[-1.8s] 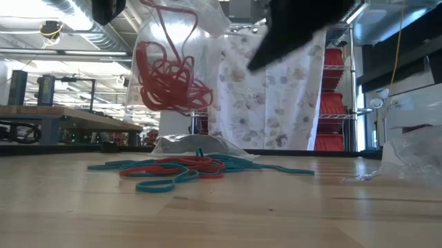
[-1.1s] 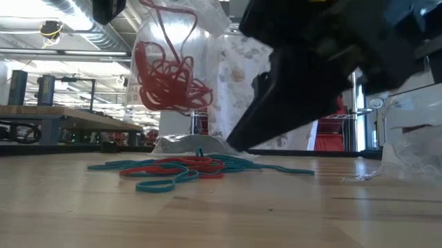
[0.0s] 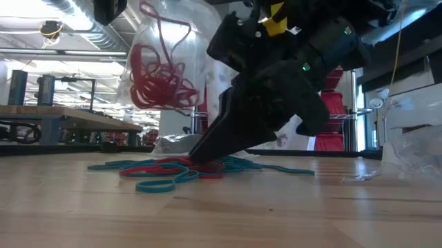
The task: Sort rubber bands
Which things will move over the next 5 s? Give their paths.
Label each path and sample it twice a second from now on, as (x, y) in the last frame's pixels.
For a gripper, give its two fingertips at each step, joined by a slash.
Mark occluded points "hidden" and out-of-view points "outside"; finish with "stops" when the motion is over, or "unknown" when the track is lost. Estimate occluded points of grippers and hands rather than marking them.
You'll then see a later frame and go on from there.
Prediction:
clear zip bag with red rubber bands: (169, 50) (174, 48) (174, 49) (171, 50) (164, 50) (174, 49) (176, 50) (173, 52) (172, 59) (173, 61) (176, 61)
red rubber band: (169, 167) (169, 167) (169, 167) (169, 167) (169, 167) (180, 144) (210, 101) (253, 45) (239, 45) (299, 92) (334, 155)
red rubber band: (197, 166) (197, 166) (197, 166) (197, 166) (197, 166) (207, 150) (219, 136) (233, 124) (232, 115) (263, 155) (274, 166)
teal rubber band: (218, 163) (218, 163) (218, 163) (218, 163) (218, 163) (215, 147) (227, 115) (249, 72) (244, 92) (300, 155) (306, 172)
pile of teal rubber bands: (193, 170) (193, 170) (193, 170) (193, 170) (193, 170) (194, 168) (197, 165) (202, 163) (203, 167) stops
robot's left gripper: outside outside outside outside outside outside outside outside (184, 5)/(184, 5) (184, 1)/(184, 1) (185, 1)/(185, 1)
robot's right gripper: (195, 159)/(194, 156) (209, 86)/(209, 86) (219, 107)/(217, 108) (209, 119)/(205, 117) (203, 165)/(200, 159) (203, 158)/(203, 158) (238, 32)/(238, 32) outside outside (319, 9)/(319, 9) (377, 99)/(375, 100)

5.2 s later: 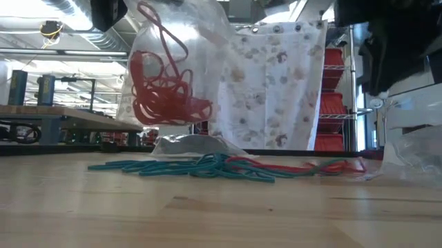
clear zip bag with red rubber bands: (174, 61) (176, 60) (177, 61) (177, 62) (177, 63) (180, 63) (193, 40) (188, 51) (183, 61) (180, 61) (176, 61)
red rubber band: (335, 166) (338, 169) (342, 169) (300, 108) (259, 48) hidden (218, 8) (213, 30) (207, 48) (196, 46) (186, 45)
red rubber band: (275, 166) (275, 166) (275, 166) (285, 136) (296, 107) (301, 168) stops
robot's left gripper: (185, 1)/(185, 1) (185, 0)/(185, 0) (185, 1)/(185, 1) (185, 1)/(185, 1) (185, 4)/(185, 4) (191, 5)/(191, 5) outside outside (190, 5)/(190, 5) (187, 2)/(188, 2) (188, 3)/(188, 3)
robot's right gripper: (382, 92)/(375, 96) (358, 134)/(345, 132) (350, 185)/(343, 179) (353, 125)/(353, 125) (283, 10)/(283, 10) outside (212, 8)/(212, 8) (208, 20)/(208, 21) outside (342, 123)/(328, 119) (336, 173)/(324, 168)

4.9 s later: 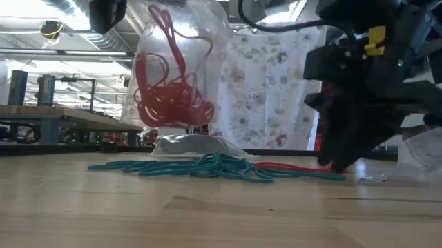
clear zip bag with red rubber bands: (177, 61) (175, 61) (174, 63) (174, 65) (174, 68) (176, 69) (176, 68) (176, 66) (176, 64) (176, 53) (177, 44)
red rubber band: (186, 45) (186, 46) (186, 47) (187, 49) (189, 54) (190, 55) (190, 54) (189, 51) (189, 49) (191, 35) (192, 25)
red rubber band: (301, 168) (300, 168) (298, 159) (286, 103) (244, 11) (225, 6) (215, 4) (212, 5) (208, 5) hidden hidden
robot's left gripper: (188, 3)/(188, 3) (188, 2)/(188, 2) (187, 5)/(187, 5) (187, 5)/(187, 5) (191, 13)/(191, 13) (191, 13)/(191, 13) (191, 13)/(191, 13) (191, 8)/(191, 8) (191, 8)/(191, 8) outside outside
robot's right gripper: (334, 169)/(323, 164) (329, 174)/(317, 168) (336, 186)/(335, 186) (308, 66)/(308, 66) outside outside outside outside outside outside outside

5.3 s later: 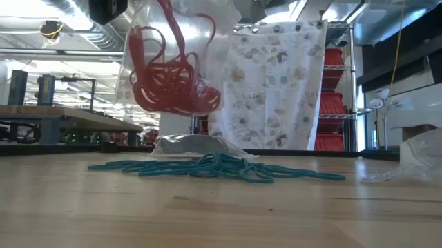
clear zip bag with red rubber bands: (177, 44) (177, 44) (175, 49) (173, 52) (170, 51) (174, 54) (173, 63) (173, 66) (178, 52) (190, 32) (203, 20)
red rubber band: (192, 25) (193, 26) (191, 31) (189, 34) (187, 32) (189, 36) (188, 45) (190, 48) (195, 38) (200, 24) (208, 17)
red rubber band: hidden (202, 148) (223, 167) (240, 183) (241, 182) (245, 181) hidden hidden hidden (207, 24) (212, 29)
robot's right gripper: outside outside (309, 68)/(288, 77) (302, 189)/(285, 181) (297, 209)/(286, 202) (333, 168)/(332, 168) outside outside outside outside outside

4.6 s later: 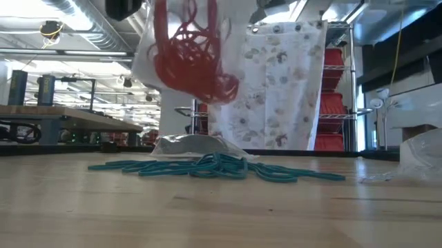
clear zip bag with red rubber bands: (193, 26) (206, 18) (201, 14) (170, 6) (184, 22) (229, 56) (236, 69) (224, 64) (216, 61) (209, 59) (198, 50)
red rubber band: (202, 21) (210, 15) (208, 14) (175, 11) (181, 36) (218, 71) (220, 86) (207, 84) (197, 77) (188, 73) (178, 67)
red rubber band: (207, 24) (214, 31) (211, 33) (188, 29) (205, 39) (250, 75) (250, 94) (236, 92) (227, 85) (218, 80) (207, 76)
robot's left gripper: outside outside outside outside outside outside outside outside outside (245, 3)/outside outside

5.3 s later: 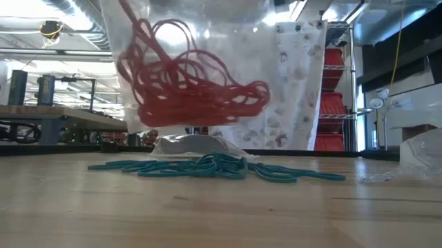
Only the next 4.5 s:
clear zip bag with red rubber bands: (188, 41) (126, 62) (151, 59) (159, 55) (167, 59) (181, 70) (202, 81) (235, 67) (273, 56) (304, 102)
red rubber band: (169, 59) (86, 90) (117, 83) (125, 72) (136, 73) (153, 85) (175, 99) (211, 88) (258, 76) (291, 118)
red rubber band: (199, 70) (121, 100) (155, 93) (170, 82) (180, 85) (195, 96) (216, 107) (249, 92) (281, 79) (303, 121)
robot's left gripper: outside outside outside outside outside outside (103, 13)/(103, 13) (73, 25)/(73, 25) (74, 9)/(74, 8) outside
robot's right gripper: outside (299, 13)/(299, 13) outside outside outside outside (250, 14)/(250, 14) (263, 15)/(263, 15) outside (311, 72)/(311, 72)

